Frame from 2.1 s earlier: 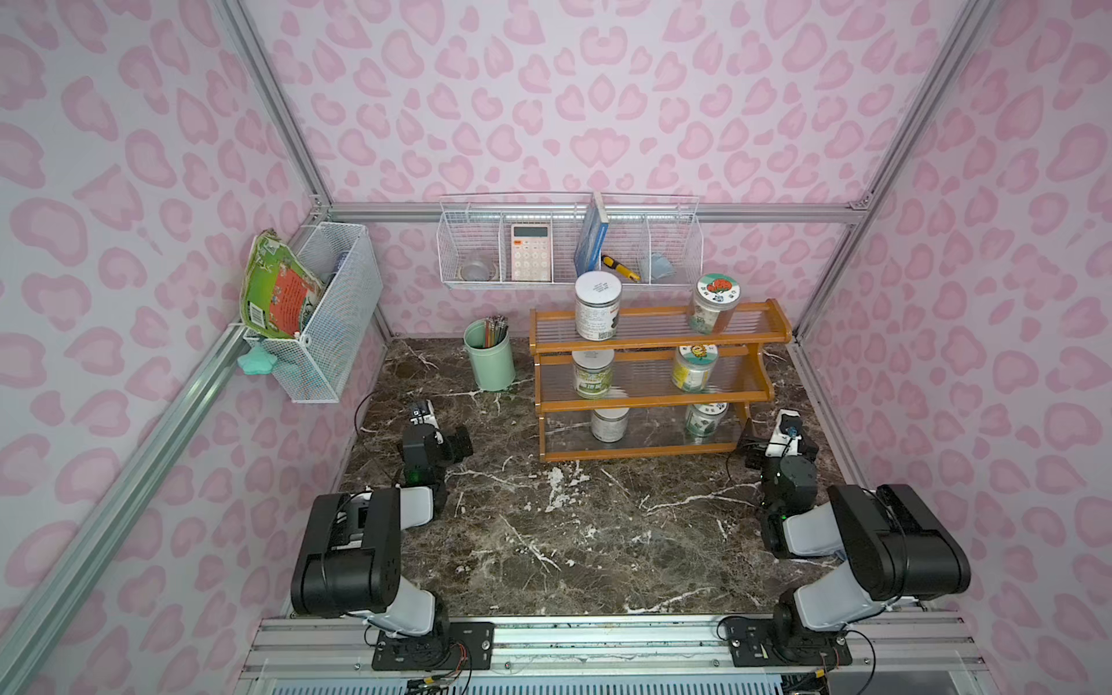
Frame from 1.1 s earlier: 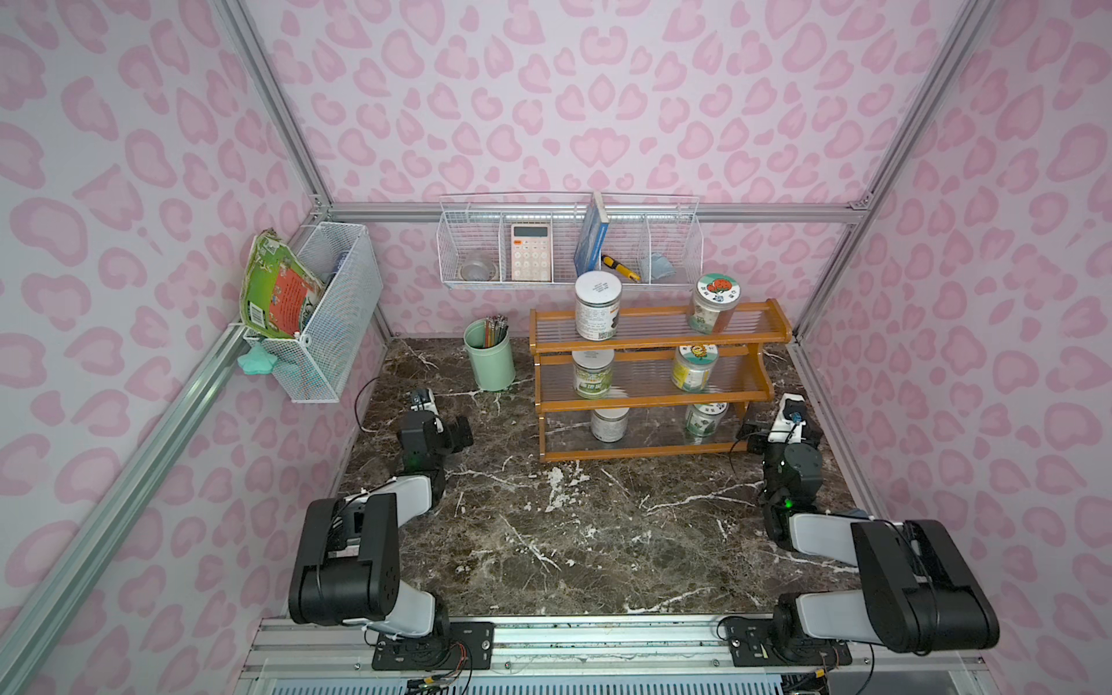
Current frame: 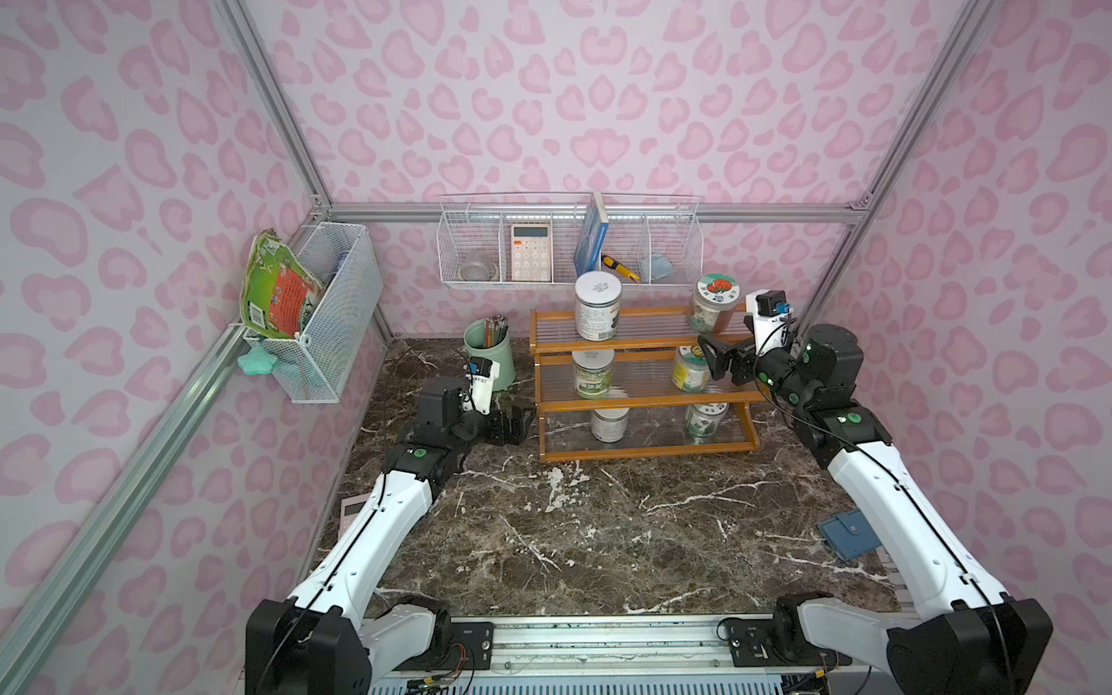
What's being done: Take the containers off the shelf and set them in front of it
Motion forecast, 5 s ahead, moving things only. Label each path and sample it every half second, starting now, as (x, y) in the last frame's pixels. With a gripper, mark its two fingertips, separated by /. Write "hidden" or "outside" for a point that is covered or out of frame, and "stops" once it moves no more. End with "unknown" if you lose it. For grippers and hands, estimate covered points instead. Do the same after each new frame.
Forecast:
jar with tomato-picture lid: (714, 304) (714, 304) (714, 304) (714, 304) (714, 304) (720, 302) (731, 304) (714, 395) (706, 458) (723, 480) (729, 478)
right gripper: (698, 341)/(730, 330) (695, 329)/(730, 319) (698, 309)/(737, 302) (696, 300)/(737, 295) (690, 297)/(735, 294) (694, 292)/(739, 292) (704, 295)/(752, 295) (685, 391)/(736, 389) (684, 455)/(729, 453) (702, 477)/(746, 475) (708, 472)/(751, 470)

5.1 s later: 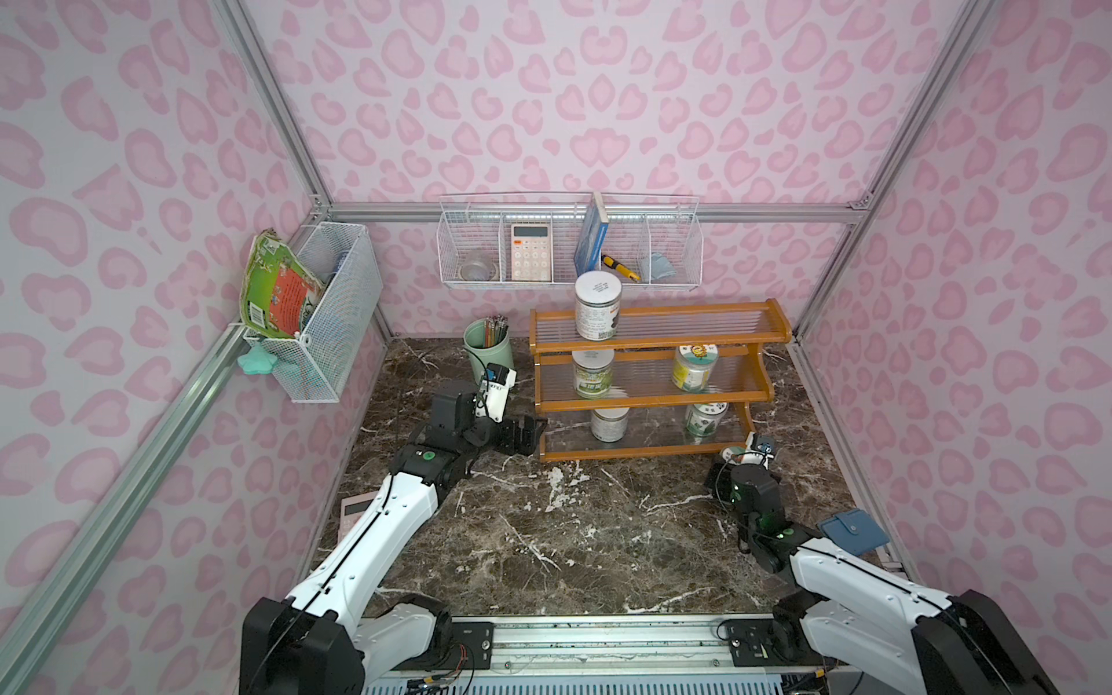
left gripper: (546, 424)/(525, 410) (546, 424)/(525, 410) (546, 425)/(525, 411) (555, 405)/(530, 392) (573, 359)/(542, 349) (592, 325)/(561, 316) (605, 311)/(572, 303) (614, 307)/(578, 298) (621, 303)/(582, 297) (625, 299)/(584, 297) (628, 308)/(584, 302)
right gripper: (709, 471)/(752, 469) (703, 470)/(755, 469) (700, 467)/(760, 467) (706, 452)/(760, 452) (709, 426)/(752, 424) (706, 411)/(753, 409) (708, 409)/(755, 407) (709, 409)/(756, 407) (711, 410)/(758, 407) (714, 410)/(761, 408) (725, 404)/(769, 406)

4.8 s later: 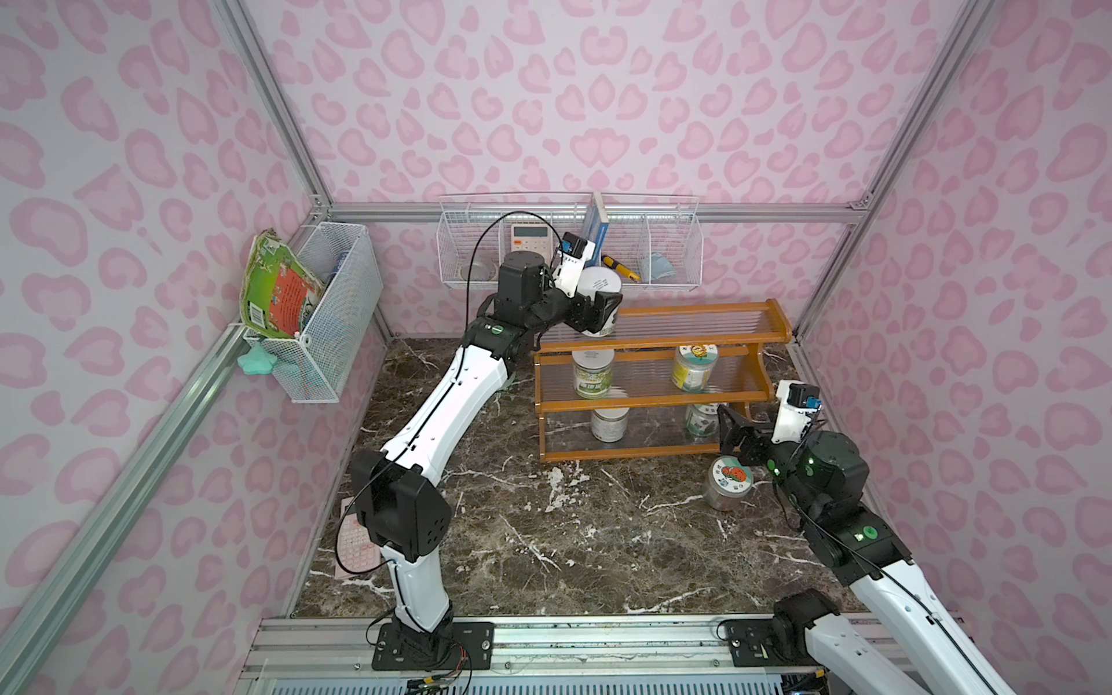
large white can: (598, 301) (612, 320) (637, 420) (654, 467) (657, 476) stops
left gripper: (622, 297)/(580, 294) (638, 323)/(591, 314) (660, 429)/(618, 409) (671, 478)/(635, 453) (671, 487)/(638, 462) (667, 488)/(632, 466) (669, 492)/(627, 464) (670, 484)/(624, 452) (648, 452)/(603, 427) (611, 415)/(569, 398) (609, 397)/(567, 382)
right gripper: (719, 407)/(765, 407) (733, 401)/(775, 405) (730, 413)/(776, 415) (730, 441)/(778, 438) (725, 457)/(775, 450) (723, 459)/(773, 452) (723, 459)/(773, 452) (721, 457)/(770, 450) (717, 452)/(763, 444) stops

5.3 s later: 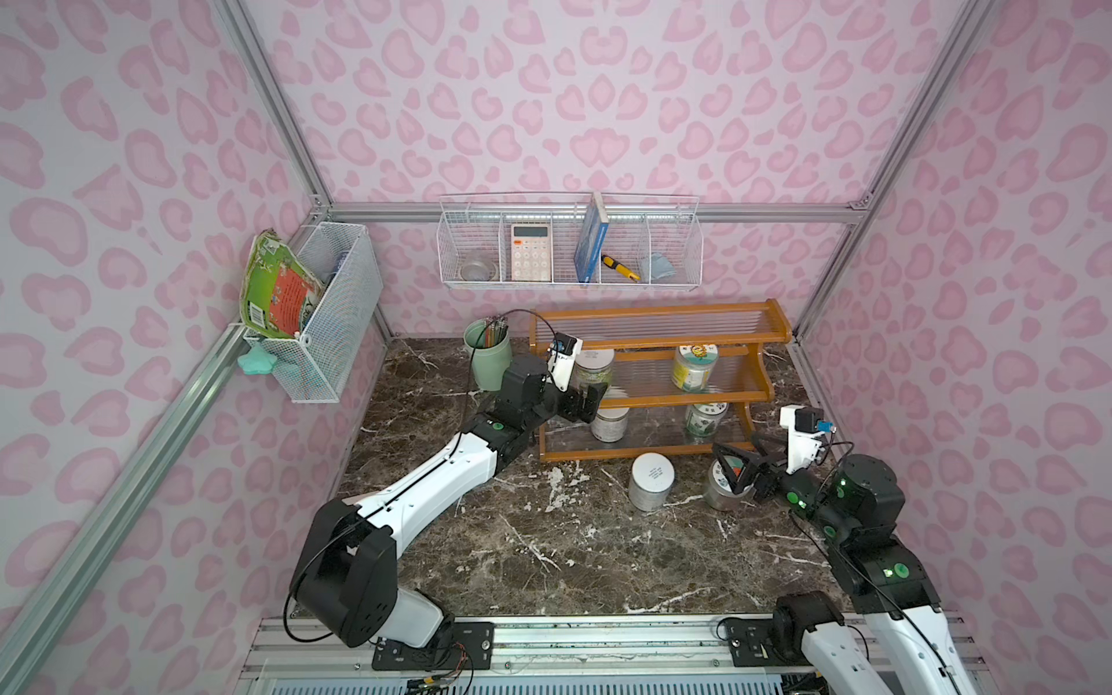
green-label can with white lid: (592, 370) (592, 370) (595, 370) (598, 370) (601, 373) (600, 378) (598, 377) (594, 374) (591, 374) (591, 400) (579, 437)
left gripper: (608, 386)/(566, 372) (613, 377)/(572, 365) (618, 372)/(574, 364) (620, 371)/(578, 364) (622, 375)/(582, 368) (621, 380)/(581, 373) (621, 378)/(578, 372) (620, 374)/(573, 368) (619, 375)/(570, 368) (620, 401)/(564, 393) (608, 444)/(553, 431)

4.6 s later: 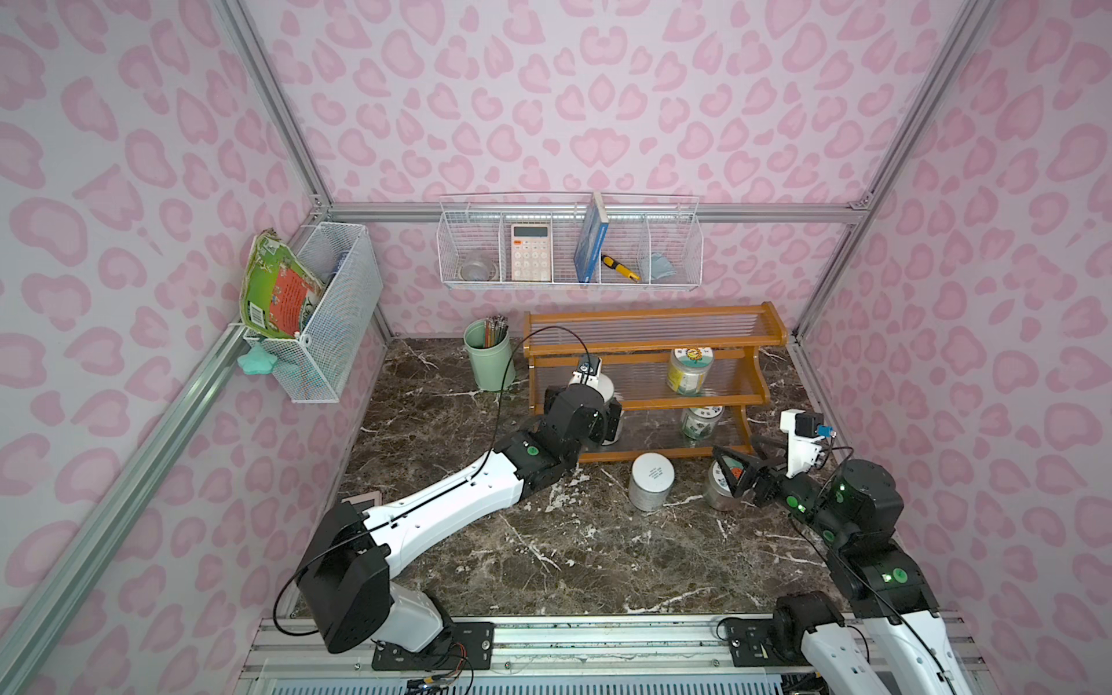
green-label can with white lid: (591, 403) (578, 442) (575, 471) (571, 480) (563, 480) stops
left gripper: (620, 405)/(563, 396) (606, 450)/(551, 437) (600, 480)/(550, 464) (595, 489)/(547, 473) (589, 489)/(539, 473) (589, 488)/(530, 471) (584, 467)/(520, 450) (563, 449)/(515, 433) (564, 451)/(527, 434) stops
right gripper: (712, 448)/(758, 440) (712, 451)/(758, 441) (711, 452)/(756, 441) (709, 452)/(754, 441) (709, 452)/(754, 440) (709, 450)/(754, 440) (704, 435)/(746, 427) (697, 409)/(736, 402) (684, 390)/(722, 383) (678, 378)/(717, 371) (673, 370)/(714, 363)

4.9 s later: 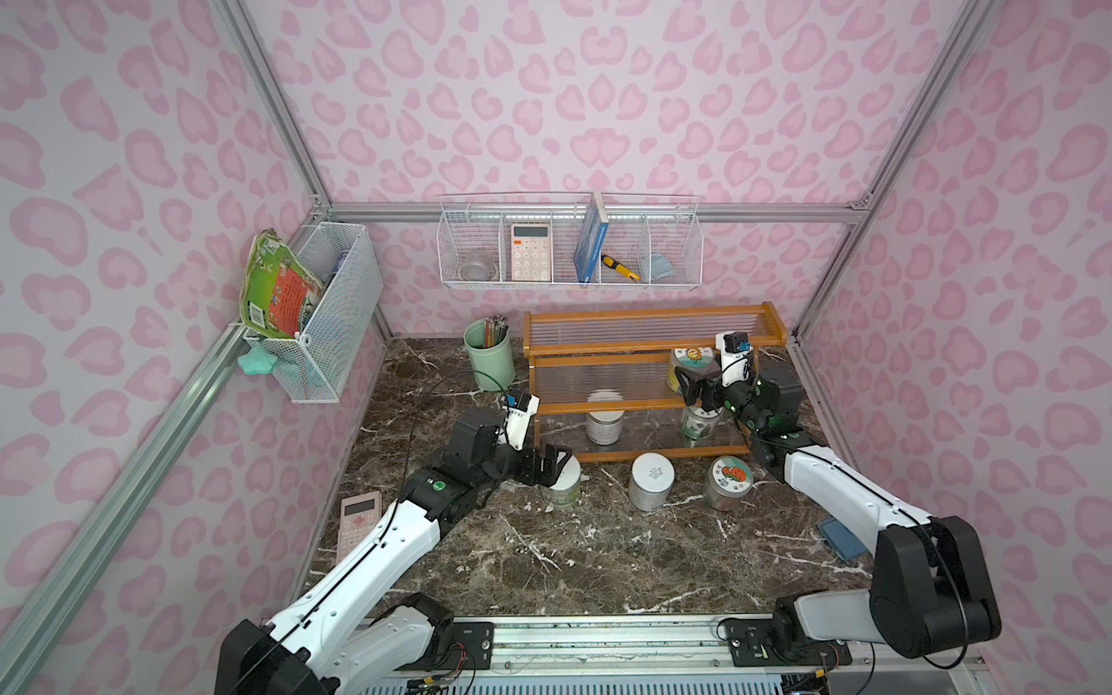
yellow-label can: (690, 368) (690, 368) (688, 368) (691, 379) (706, 411) (721, 450) (725, 485) (722, 509) (726, 523) stops
right gripper: (674, 370)/(714, 363) (668, 366)/(710, 359) (670, 362)/(709, 358) (671, 375)/(712, 372) (686, 407)/(729, 405) (700, 444)/(745, 446) (703, 482)/(749, 484) (701, 508)/(746, 512) (705, 520)/(749, 528) stops

